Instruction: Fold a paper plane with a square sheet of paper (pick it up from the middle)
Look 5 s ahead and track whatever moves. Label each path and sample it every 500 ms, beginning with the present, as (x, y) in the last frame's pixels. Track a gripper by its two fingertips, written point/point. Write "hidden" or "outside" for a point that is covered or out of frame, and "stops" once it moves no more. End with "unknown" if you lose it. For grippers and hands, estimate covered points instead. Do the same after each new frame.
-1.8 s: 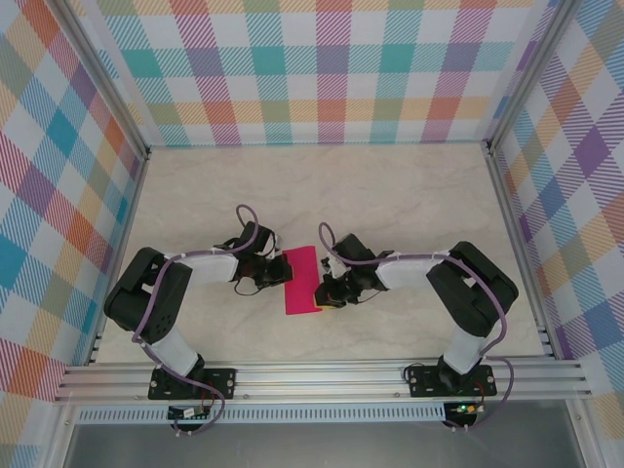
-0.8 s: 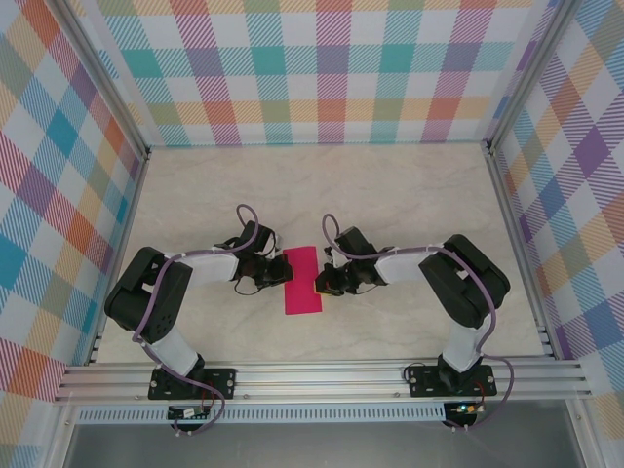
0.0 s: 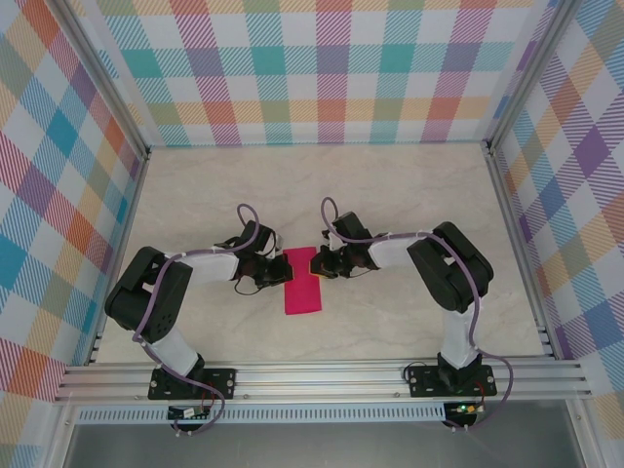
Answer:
robot's left gripper: (292, 280)/(292, 280) (292, 280)/(292, 280) (292, 280)/(292, 280) (292, 280)/(292, 280) (292, 280)/(292, 280) (292, 280)/(292, 280) (281, 283)/(287, 281) (264, 294)/(277, 288) (254, 292)/(268, 283) (248, 296)/(263, 285) (250, 298)/(264, 287)
robot's right gripper: (310, 271)/(311, 272) (307, 252)/(308, 252) (312, 254)/(314, 255) (308, 244)/(309, 244) (311, 249)/(312, 250) (311, 249)/(313, 249) (313, 246)/(317, 248) (312, 267)/(326, 266) (304, 315)/(314, 299) (305, 323)/(308, 304) (298, 308)/(301, 293)

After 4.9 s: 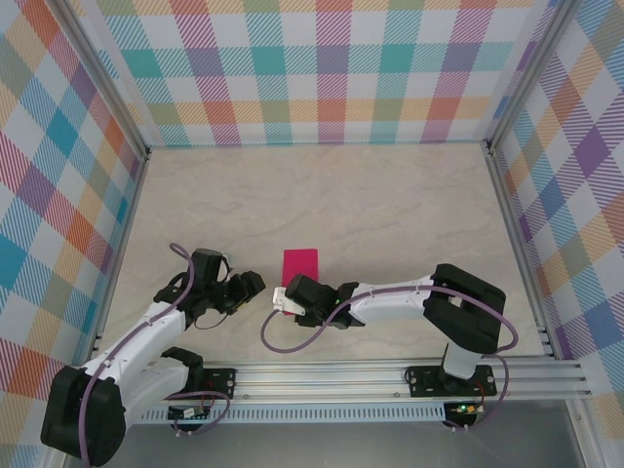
robot's left gripper: (249, 297)/(264, 286) (255, 295)/(269, 283) (267, 289)/(279, 276) (289, 278)/(300, 268) (295, 279)/(299, 275) (294, 278)/(297, 276) (295, 278)/(296, 277) (295, 278)/(296, 277) (295, 278)/(296, 277) (290, 278)/(295, 274) (272, 274)/(284, 265)
robot's right gripper: (299, 311)/(302, 295) (301, 308)/(303, 295) (304, 309)/(307, 296) (305, 308)/(308, 295) (301, 306)/(308, 289) (295, 310)/(309, 293) (281, 321)/(298, 303) (289, 315)/(301, 302) (292, 311)/(298, 305) (298, 305)/(299, 305) (304, 299)/(305, 299)

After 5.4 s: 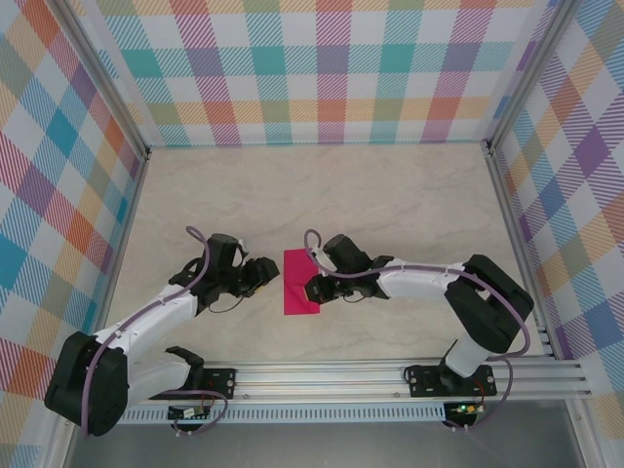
robot's left gripper: (268, 281)/(279, 273) (275, 287)/(284, 281) (281, 291)/(289, 286) (288, 287)/(292, 285) (290, 286)/(294, 284) (289, 286)/(293, 284) (291, 283)/(295, 281) (301, 281)/(301, 281) (304, 284)/(304, 284) stops
robot's right gripper: (306, 294)/(307, 294) (314, 292)/(316, 292) (316, 290)/(317, 290) (316, 287)/(318, 287) (315, 284)/(317, 284) (315, 285)/(317, 285) (317, 286)/(319, 285) (317, 286)/(319, 285) (317, 286)/(319, 285) (318, 286)/(321, 285) (315, 280)/(322, 279)

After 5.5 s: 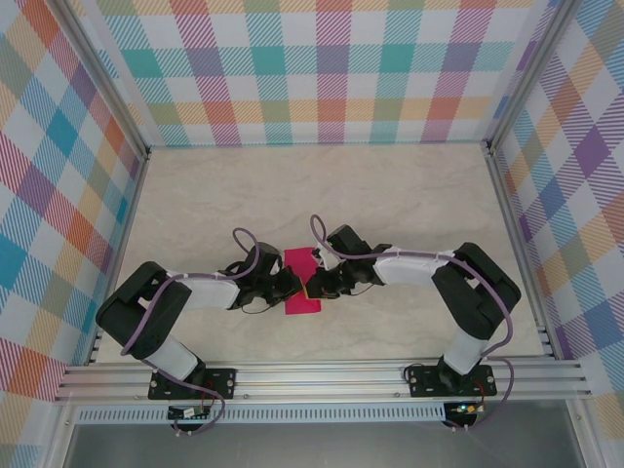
robot's right gripper: (306, 296)/(308, 296) (311, 302)/(313, 302) (312, 301)/(316, 301) (307, 304)/(312, 304) (314, 300)/(324, 300) (311, 294)/(320, 294) (312, 297)/(319, 297) (316, 294)/(317, 294) (319, 294)/(319, 294) stops

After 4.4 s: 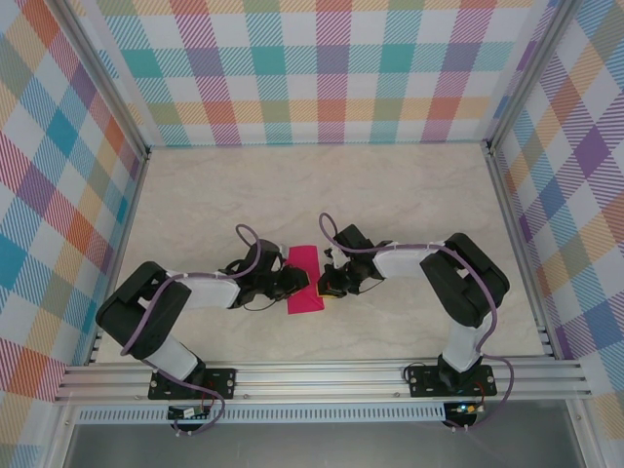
robot's left gripper: (305, 286)/(310, 283) (307, 285)/(310, 283) (307, 285)/(310, 284) (307, 285)/(310, 283) (307, 285)/(310, 284) (308, 285)/(310, 284) (308, 285)/(310, 284) (308, 285)/(310, 284) (308, 283)/(312, 280) (307, 282)/(309, 281) (297, 276)/(300, 275)

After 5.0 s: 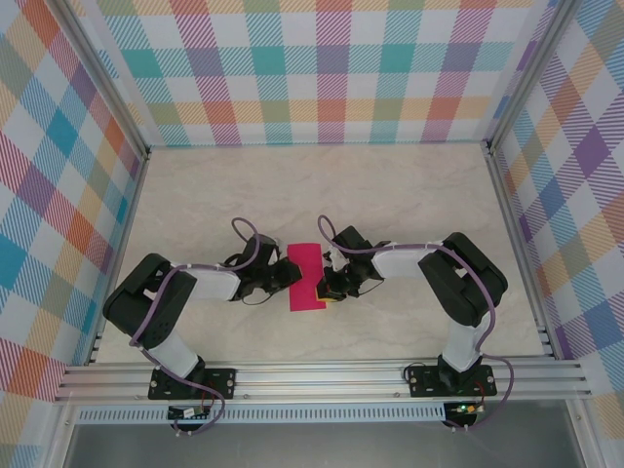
robot's left gripper: (298, 276)/(300, 275) (282, 272)/(285, 270) (296, 271)/(300, 269) (300, 281)/(302, 279) stops
robot's right gripper: (319, 300)/(319, 300) (318, 300)/(318, 300) (318, 300)/(318, 300) (319, 300)/(320, 300) (309, 295)/(311, 296) (319, 306)/(323, 306) (329, 306)/(336, 308) (330, 291)/(341, 292) (327, 288)/(340, 290) (320, 283)/(333, 286) (316, 284)/(327, 287)

